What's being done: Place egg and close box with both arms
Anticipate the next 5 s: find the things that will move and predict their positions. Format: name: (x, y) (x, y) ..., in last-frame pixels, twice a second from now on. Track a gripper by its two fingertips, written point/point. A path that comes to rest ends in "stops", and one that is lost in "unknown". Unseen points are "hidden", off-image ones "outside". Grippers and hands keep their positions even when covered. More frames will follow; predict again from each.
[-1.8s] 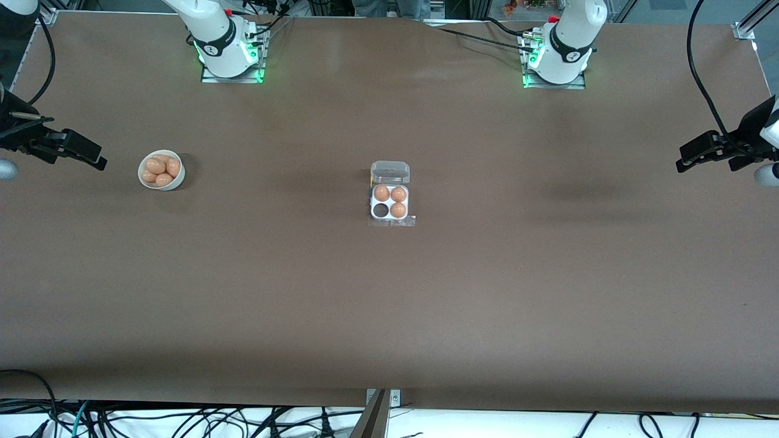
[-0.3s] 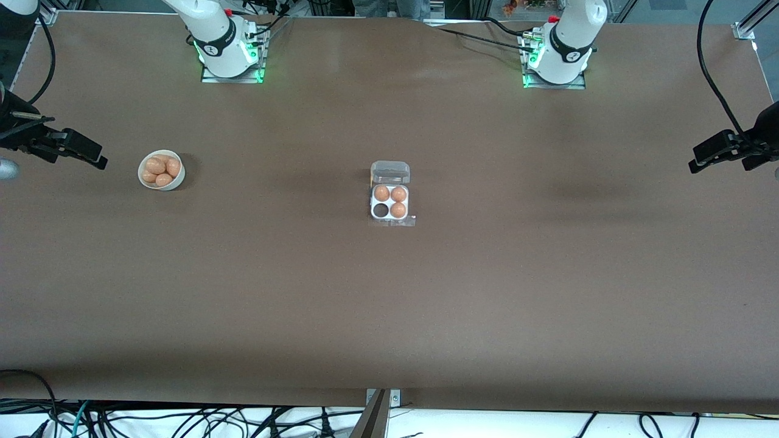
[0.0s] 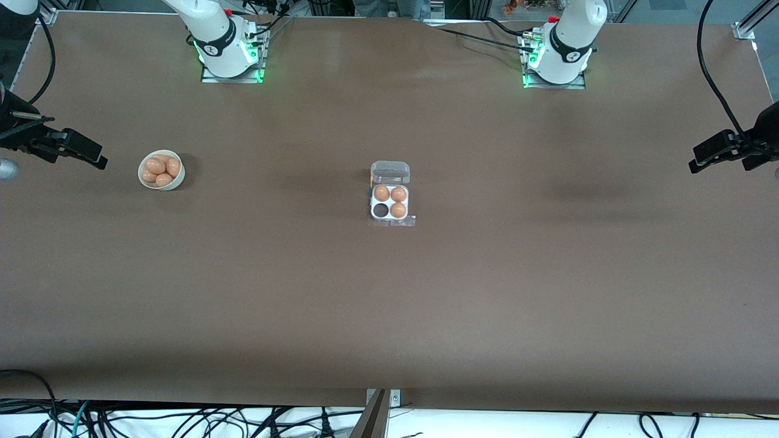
robot's right gripper: (58, 159)/(103, 165) (58, 159)/(103, 165) (58, 159)/(103, 165) (58, 159)/(103, 165) (59, 159)/(104, 165) (84, 168)/(128, 171) (99, 169)/(137, 175) (119, 157)/(153, 163) (127, 164)/(160, 170) stops

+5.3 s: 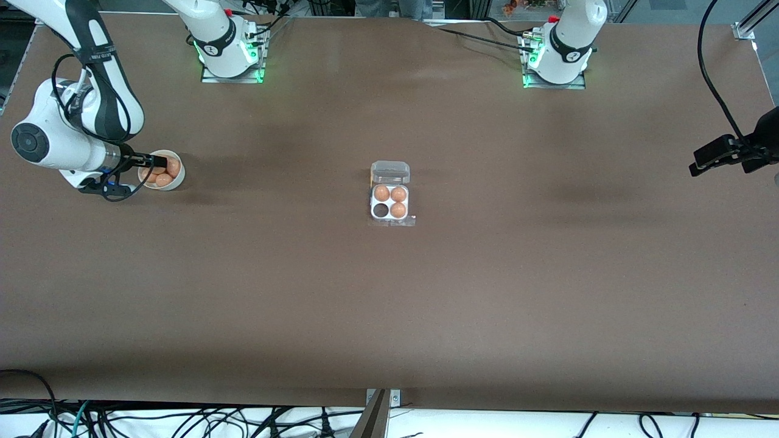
brown egg: (155, 165) (155, 165) (155, 165) (158, 165) (159, 164) (159, 164) (158, 164) (159, 167) (163, 174) (195, 186) (288, 204)
robot's right gripper: (135, 161)/(164, 164) (139, 162)/(165, 164) (143, 162)/(164, 163) (148, 163)/(166, 164) (151, 162)/(167, 163) (152, 162)/(167, 163) (148, 162)/(164, 163) (145, 163)/(161, 164) (150, 171)/(167, 171) (185, 183)/(202, 184) (275, 195)/(292, 200)

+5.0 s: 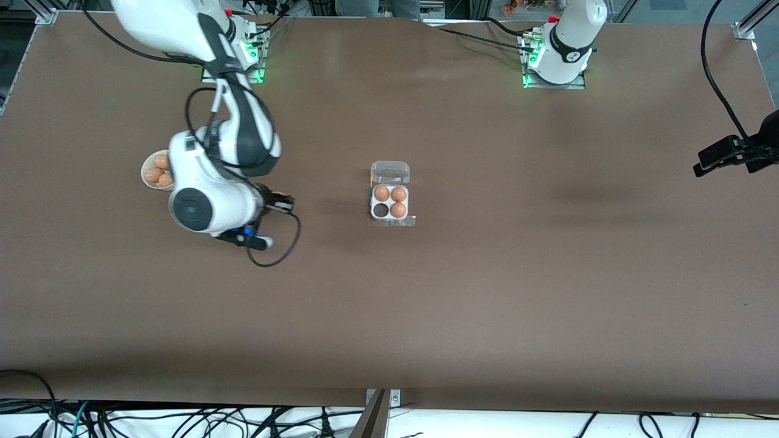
brown egg: (282, 203) (349, 210) (375, 213) (382, 211) stops
robot's left gripper: (698, 172)/(746, 167) (698, 172)/(746, 167) (699, 172)/(748, 167) (699, 172)/(748, 167) (699, 172)/(748, 167) (699, 172)/(748, 167) (699, 172)/(748, 167) (696, 173)/(745, 169) (662, 171)/(711, 170) (545, 154)/(592, 155) (469, 124)/(511, 127)
robot's right gripper: (268, 194)/(285, 199) (334, 198)/(350, 205) (370, 205)/(384, 213) (377, 202)/(391, 210) (379, 198)/(393, 206) (375, 197)/(389, 205) (370, 195)/(392, 208) (363, 203)/(390, 219) (325, 227)/(354, 241) (268, 239)/(301, 251) (195, 242)/(233, 249)

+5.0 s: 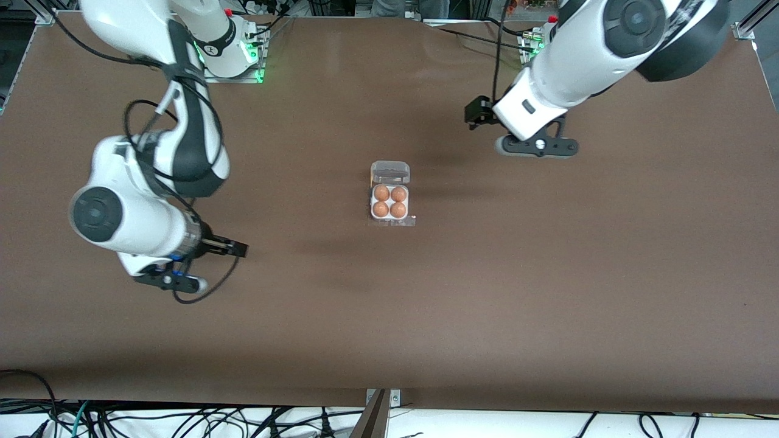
robot's left gripper: (474, 125)/(517, 128) (439, 119)/(459, 121) (428, 119)/(431, 119) (420, 116)/(422, 117) (409, 117)/(412, 117) (394, 132)/(396, 132) (398, 148)/(400, 148) (392, 166)/(394, 166) (403, 188)/(406, 188) (447, 213)/(475, 212) (504, 241)/(547, 234)
robot's right gripper: (203, 243)/(240, 251) (107, 212)/(151, 215) (52, 155)/(98, 161) (58, 148)/(104, 153) stops

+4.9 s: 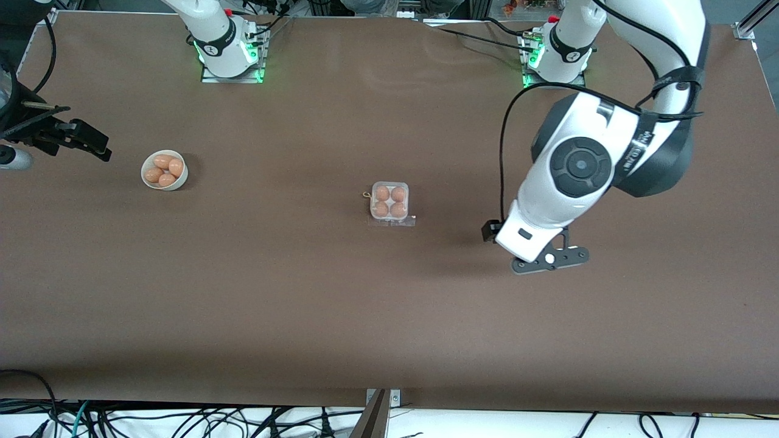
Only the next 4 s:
robot's left gripper: (493, 237)/(534, 230) (570, 248)/(617, 244) (653, 220)/(708, 221) (667, 200)/(719, 200) (673, 189)/(725, 188) (673, 184)/(723, 184) (663, 183)/(712, 184) stops

